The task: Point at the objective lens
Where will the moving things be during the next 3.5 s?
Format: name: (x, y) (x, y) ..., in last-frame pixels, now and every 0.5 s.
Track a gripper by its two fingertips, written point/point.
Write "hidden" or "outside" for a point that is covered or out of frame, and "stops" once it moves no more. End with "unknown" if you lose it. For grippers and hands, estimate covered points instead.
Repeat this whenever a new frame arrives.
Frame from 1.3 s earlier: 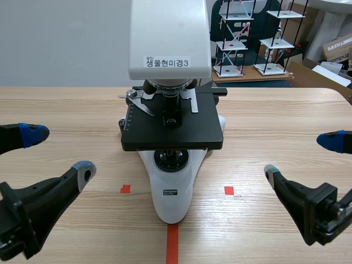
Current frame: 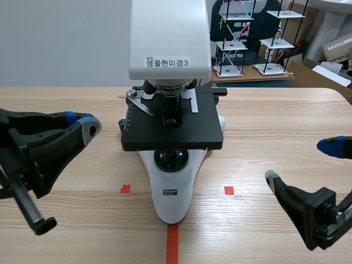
robot's left gripper: (97, 127)/(97, 127) (135, 130)/(135, 130) (145, 116)/(145, 116) (148, 126)/(148, 126) (145, 123)/(145, 123) stops

